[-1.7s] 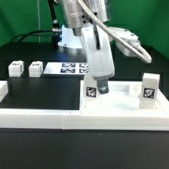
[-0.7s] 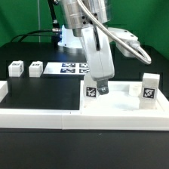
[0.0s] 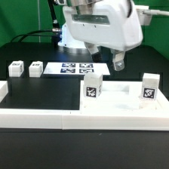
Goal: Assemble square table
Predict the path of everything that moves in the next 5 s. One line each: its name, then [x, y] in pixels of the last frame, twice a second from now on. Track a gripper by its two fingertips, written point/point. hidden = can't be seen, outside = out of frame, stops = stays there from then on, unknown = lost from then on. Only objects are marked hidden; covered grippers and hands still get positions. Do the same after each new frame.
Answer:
white square tabletop: [121, 100] [121, 100] [121, 100] [121, 100] [121, 100] [121, 100] [122, 100] [122, 101] [123, 101] [114, 98] [100, 93]
white table leg: [92, 91] [92, 91] [92, 91] [92, 91] [92, 91] [92, 91] [93, 91] [94, 91] [94, 91] [93, 90] [95, 87]
white table leg: [149, 92] [149, 92] [149, 92] [149, 92] [149, 92] [149, 92] [150, 92] [151, 92] [151, 92] [145, 88] [135, 79]
gripper: [97, 63]/[117, 68] [89, 66]/[117, 67] [71, 85]/[103, 81] [67, 89]/[98, 85] [65, 89]/[95, 87] [70, 100]/[98, 100] [74, 100]/[91, 100] [81, 100]/[83, 100] [81, 100]/[83, 100] [78, 99]/[80, 99] [68, 100]/[70, 99]

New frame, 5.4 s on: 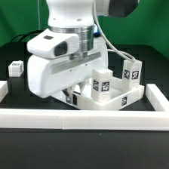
white square tabletop: [95, 91] [87, 89] [77, 91] [71, 91] [71, 89] [88, 89] [85, 93] [86, 96] [91, 97] [103, 98] [107, 99]
white table leg: [102, 86] [105, 83] [103, 81] hidden hidden hidden hidden hidden hidden hidden hidden
white table leg: [131, 75] [116, 69] hidden hidden [73, 56] [87, 55] [74, 61] [75, 66] [77, 69] [82, 71] [83, 72]
gripper: [73, 102]/[75, 101] [74, 104]/[75, 103] [81, 107]/[81, 106] [77, 108]/[76, 106] [100, 106]/[98, 104] [124, 103]/[121, 102] [121, 102]/[118, 101] [124, 104]/[121, 103] [124, 104]/[121, 103] [141, 103]/[139, 103] [141, 102]/[138, 102]

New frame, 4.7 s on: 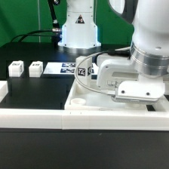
gripper: [141, 103]/[138, 103] [143, 102]/[140, 102] [142, 101]/[139, 101] [141, 100]/[118, 98] [152, 68]/[123, 63] [103, 46]/[71, 41] [97, 49]/[66, 39] [67, 50]/[48, 32] [50, 57]/[43, 35] [28, 56]/[35, 36] [12, 57]/[33, 44]

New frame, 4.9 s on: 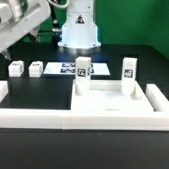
gripper: [12, 57]/[32, 43] [17, 57]/[41, 49] [20, 63]/[45, 61] [28, 60]/[51, 58] [33, 62]/[56, 60] [24, 58]/[47, 55] [24, 59]/[47, 56] [23, 58]/[45, 56] [24, 64]/[46, 63] [28, 68]/[49, 67] [33, 69]/[46, 68]

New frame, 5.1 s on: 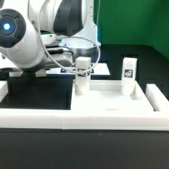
white table leg: [40, 69] [41, 69] [41, 49] [44, 43] [48, 26] [45, 25] [102, 20] [121, 21] [138, 46] [145, 62] [146, 72]
gripper: [34, 69]/[46, 68] [35, 69]/[45, 68] [36, 53]/[46, 51] [38, 42]/[48, 41] [42, 22]/[55, 20] [38, 21]/[52, 20] [96, 12]/[112, 10] [113, 12]/[129, 11] [136, 41]/[152, 40] [137, 47]/[153, 46] [139, 64]/[154, 63]

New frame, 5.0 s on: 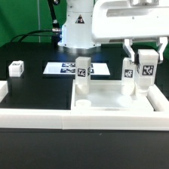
white table leg: [129, 73] [128, 73] [130, 73] [134, 74] [134, 74] [134, 74] [134, 74] [134, 74] [134, 74] [133, 75] [132, 74]
white table leg: [83, 72] [82, 72] [84, 72] [88, 72] [88, 72] [88, 72] [88, 72] [88, 72] [88, 72] [87, 72] [85, 72]
white table leg: [146, 72] [144, 79] [143, 86] [144, 88] [145, 88] [146, 88] [146, 88] [145, 88] [143, 88] [139, 87] [138, 87]
gripper: [139, 64]/[154, 63] [137, 72]/[151, 71] [136, 80]/[150, 79] [136, 81]/[150, 81] [127, 81]/[158, 81] [127, 81]/[158, 81] [128, 82]/[160, 81] [130, 82]/[163, 81] [120, 81]/[153, 80] [129, 80]/[144, 81] [130, 80]/[145, 82]

